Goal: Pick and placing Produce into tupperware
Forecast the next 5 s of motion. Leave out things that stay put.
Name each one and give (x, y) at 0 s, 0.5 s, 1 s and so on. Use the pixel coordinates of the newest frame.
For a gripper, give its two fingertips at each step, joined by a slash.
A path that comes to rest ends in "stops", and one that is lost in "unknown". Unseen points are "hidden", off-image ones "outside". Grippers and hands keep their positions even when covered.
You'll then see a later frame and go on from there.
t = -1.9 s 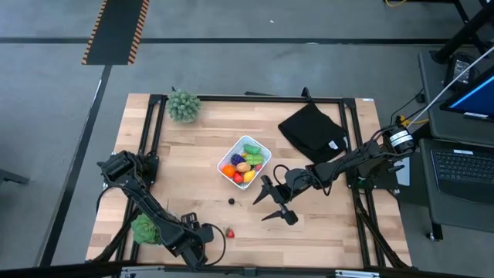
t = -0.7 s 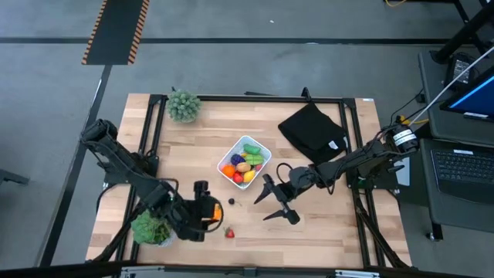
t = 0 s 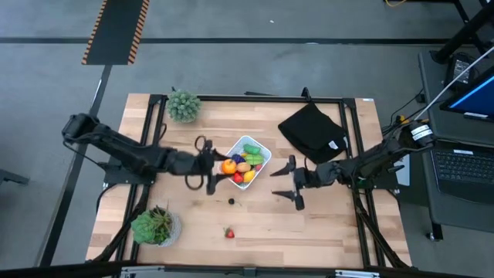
yellow-orange bell pepper: (228, 166) (239, 144) (243, 143) (242, 145) (242, 149) stops
robot's left gripper: (234, 161)/(235, 174) (244, 140)/(245, 151) (248, 138)/(248, 149) (245, 142)/(243, 154) (248, 147)/(243, 157) (248, 145)/(243, 157) (251, 141)/(245, 156) (239, 147)/(233, 166) (224, 175)/(218, 194) (220, 189)/(212, 206) (219, 190)/(213, 207)
robot's right gripper: (272, 194)/(270, 177) (267, 169)/(269, 155) (267, 162)/(270, 149) (267, 167)/(268, 154) (267, 169)/(269, 156) (268, 169)/(269, 156) (268, 169)/(269, 156) (268, 177)/(269, 162) (272, 193)/(269, 177) (271, 197)/(269, 181) (270, 197)/(268, 181)

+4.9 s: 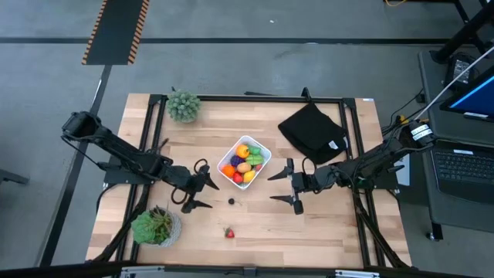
dark cherry: (232, 202) (232, 202) (232, 202) (232, 202) (232, 202) (232, 201) (231, 201) (227, 199) (228, 188) (232, 169) (240, 161)
robot's left gripper: (219, 190)/(212, 207) (225, 192)/(220, 209) (231, 189)/(227, 205) (236, 193)/(232, 209) (234, 195)/(231, 208) (233, 198)/(231, 207) (232, 201)/(231, 206) (228, 202)/(226, 206) (231, 189)/(229, 194) (237, 167)/(236, 173) (241, 158)/(241, 163)
robot's right gripper: (270, 197)/(268, 181) (270, 199)/(268, 182) (272, 204)/(268, 188) (271, 205)/(268, 189) (271, 205)/(268, 189) (271, 205)/(268, 189) (271, 205)/(268, 189) (271, 205)/(268, 189) (271, 204)/(267, 188) (268, 197)/(267, 181) (265, 178)/(268, 163)

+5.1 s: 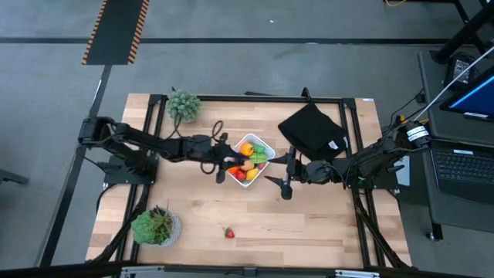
robot's left gripper: (244, 159)/(244, 164) (249, 163)/(247, 167) (246, 164)/(244, 169) (245, 167)/(243, 172) (244, 167)/(241, 173) (239, 160)/(237, 166) (223, 190)/(220, 194) (216, 204)/(214, 206) (224, 214)/(220, 219) (225, 216)/(218, 226) (227, 221)/(220, 231)
robot's right gripper: (265, 177)/(268, 162) (265, 177)/(268, 162) (265, 178)/(268, 163) (266, 180)/(268, 165) (266, 180)/(268, 165) (266, 182)/(268, 167) (267, 190)/(268, 174) stops

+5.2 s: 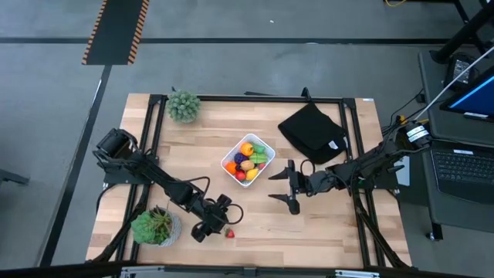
red strawberry: (229, 233) (229, 233) (229, 233) (230, 233) (230, 232) (231, 231) (230, 227) (228, 222) (222, 201) (219, 184) (218, 177)
robot's left gripper: (228, 223)/(221, 232) (228, 223)/(221, 233) (229, 225)/(221, 234) (229, 225)/(222, 233) (227, 227)/(224, 231) (225, 229)/(224, 230) (225, 229)/(225, 229) (225, 224)/(225, 224) (217, 200)/(217, 200) (213, 182)/(213, 182) (213, 177)/(213, 177)

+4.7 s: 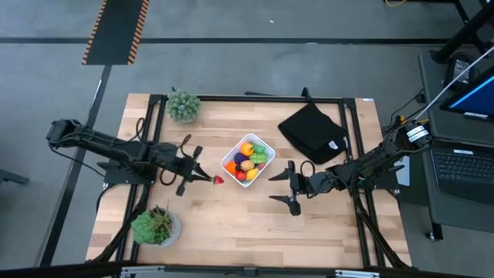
red strawberry: (218, 180) (218, 175) (218, 169) (222, 161) (233, 154) (249, 152) (255, 149) (257, 152) stops
robot's left gripper: (212, 181)/(212, 181) (213, 176)/(213, 176) (214, 172)/(214, 172) (216, 164)/(216, 164) (230, 157)/(230, 157) (248, 150)/(248, 150) (249, 151)/(249, 151) (249, 151)/(249, 151) (250, 154)/(250, 154) (252, 156)/(252, 157) (251, 150)/(250, 153)

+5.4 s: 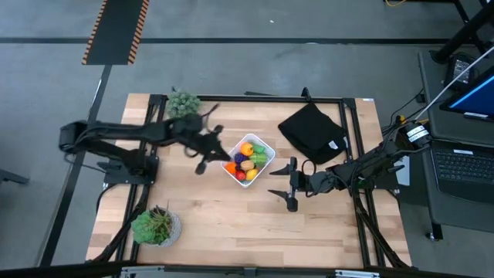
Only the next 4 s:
robot's left gripper: (233, 158)/(232, 160) (206, 145)/(206, 145) (200, 146)/(200, 147) (200, 148)/(200, 149) stops
robot's right gripper: (268, 191)/(269, 175) (268, 192)/(269, 176) (268, 192)/(269, 176) (268, 192)/(268, 176) (268, 192)/(268, 176) (266, 188)/(267, 171) (280, 175)/(277, 157) (293, 173)/(289, 155) (313, 173)/(308, 156)

